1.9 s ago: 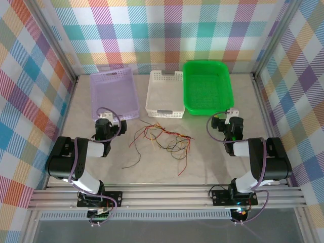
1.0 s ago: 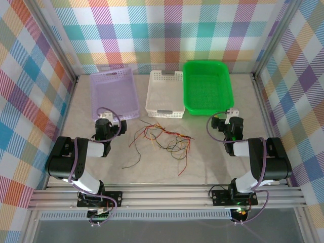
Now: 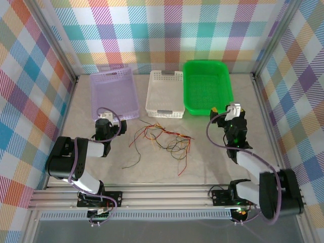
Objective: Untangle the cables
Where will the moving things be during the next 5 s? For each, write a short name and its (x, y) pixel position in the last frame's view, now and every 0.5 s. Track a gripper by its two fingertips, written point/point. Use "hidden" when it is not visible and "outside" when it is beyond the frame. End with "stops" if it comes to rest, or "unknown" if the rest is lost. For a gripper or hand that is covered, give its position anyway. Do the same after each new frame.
robot's left gripper: (105, 122)/(122, 121) (101, 118)/(119, 117) (90, 117)/(106, 110) (93, 132)/(108, 121) (95, 134)/(112, 126) (96, 135)/(113, 128) (101, 135)/(117, 129) (121, 137)/(137, 135) (144, 131)/(160, 129) (144, 128)/(163, 130) (140, 130)/(158, 139)
robot's right gripper: (216, 108)/(235, 108) (215, 105)/(233, 103) (194, 121)/(208, 123) (185, 139)/(199, 138) (188, 140)/(199, 139) (186, 142)/(195, 141) (190, 139)/(191, 139) (190, 127)/(190, 127) (186, 130)/(186, 130) (182, 133)/(182, 133) (178, 138)/(178, 138)

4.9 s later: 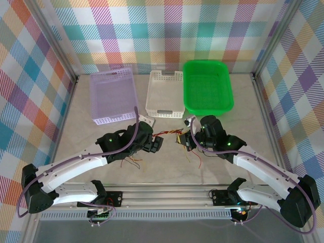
tangled bundle of red, yellow and black cables: (162, 144) (160, 145) (159, 144) (158, 144) (159, 143) (157, 137) (164, 138) (168, 139) stops
robot's left gripper: (140, 131)/(158, 138) (142, 129)/(157, 143) (143, 132)/(152, 142) (145, 134)/(149, 139) (150, 138)/(151, 139) (151, 132)/(151, 132) (164, 134)/(165, 134) (172, 137)/(173, 137) (173, 137)/(173, 137) (173, 137)/(173, 137) (169, 135)/(176, 138)
robot's right gripper: (178, 137)/(178, 137) (176, 138)/(176, 138) (175, 138)/(175, 138) (174, 137)/(174, 137) (175, 137)/(175, 137) (176, 136)/(184, 131) (172, 137)/(176, 134) (174, 130)/(178, 128) (173, 128)/(175, 127) stops

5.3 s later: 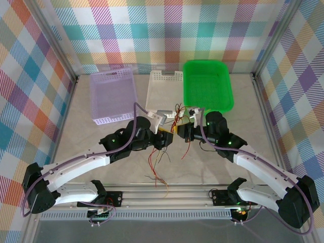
tangled bundle of red, yellow and black cables: (169, 139) (168, 139) (168, 140) (167, 140) (166, 140) (164, 140) (164, 139) (165, 139) (164, 138) (163, 139) (161, 137)
robot's left gripper: (168, 132)/(173, 135) (167, 134)/(173, 137) (166, 134)/(173, 138) (166, 134)/(171, 136) (168, 134)/(169, 134) (163, 133)/(163, 133) (164, 135)/(164, 135) (166, 134)/(166, 134) (167, 134)/(167, 134) (165, 134)/(165, 134) (161, 133)/(161, 133)
robot's right gripper: (175, 127)/(175, 127) (174, 128)/(175, 128) (174, 129)/(174, 129) (174, 130)/(174, 129) (175, 129)/(175, 129) (177, 132)/(177, 132) (170, 132)/(173, 130) (169, 130)/(172, 129) (168, 130)/(169, 129) (169, 130)/(169, 130) (177, 130)/(178, 130)

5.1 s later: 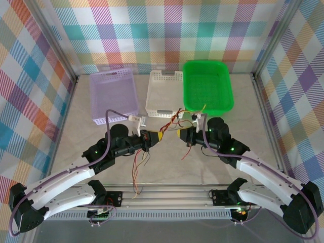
tangled bundle of red, yellow and black cables: (160, 137) (161, 133) (162, 129) (164, 125) (167, 122) (169, 120) (169, 123) (173, 131) (178, 137) (171, 143) (170, 142)
robot's left gripper: (160, 133)/(160, 133) (162, 131)/(162, 131) (154, 123)/(154, 123) (160, 117)/(160, 117) (164, 116)/(164, 116) (167, 116)/(167, 116) (166, 116)/(166, 116) (159, 127)/(159, 127) (152, 126)/(152, 126) (164, 136)/(173, 135) (160, 139)/(169, 140)
robot's right gripper: (178, 130)/(178, 130) (174, 135)/(181, 130) (190, 127)/(204, 124) (178, 136)/(186, 134) (167, 136)/(173, 133) (165, 134)/(170, 131) (172, 130)/(172, 130) (184, 131)/(184, 131) (195, 132)/(195, 132) (184, 140)/(184, 140) (183, 138)/(183, 138)

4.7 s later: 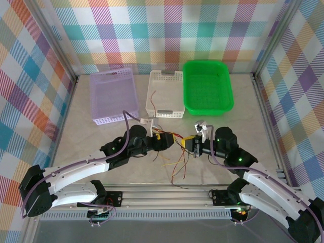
robot's left gripper: (165, 137)/(174, 137) (153, 140)/(163, 142) (154, 148)/(164, 149) (147, 139)/(158, 140) (137, 136)/(153, 136) (151, 139)/(162, 141) (152, 140)/(163, 142) (159, 137)/(169, 138) (162, 135)/(171, 135) (156, 138)/(163, 138) (164, 144)/(170, 145)
robot's right gripper: (182, 140)/(182, 140) (183, 136)/(183, 136) (180, 135)/(180, 135) (180, 137)/(180, 137) (179, 143)/(179, 143) (177, 143)/(177, 143) (176, 142)/(176, 142) (176, 143)/(176, 143) (176, 144)/(176, 144) (176, 139)/(176, 139) (175, 137)/(175, 137)

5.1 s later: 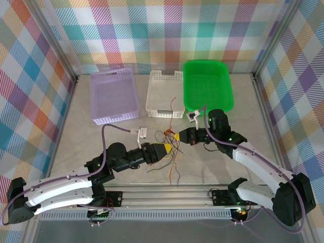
tangled bundle of red, yellow and black cables: (169, 143) (169, 142) (169, 140) (169, 140) (165, 145) (150, 145) (117, 143) (140, 143) (146, 141) (149, 140) (151, 139)
robot's left gripper: (165, 145)/(171, 146) (167, 148)/(172, 149) (166, 153)/(171, 154) (167, 155)/(169, 155) (147, 148)/(147, 148) (121, 148)/(121, 148) (106, 141)/(107, 141) (137, 132)/(138, 132) (147, 128)/(147, 128) (149, 127)/(149, 127) (135, 126)/(135, 126)
robot's right gripper: (175, 136)/(175, 136) (175, 134)/(175, 134) (175, 131)/(175, 131) (174, 131)/(174, 131) (177, 135)/(177, 135) (192, 133)/(192, 133) (202, 131)/(202, 131) (166, 147)/(171, 143) (153, 156)/(159, 150) (151, 150)/(153, 148) (164, 146)/(164, 146)

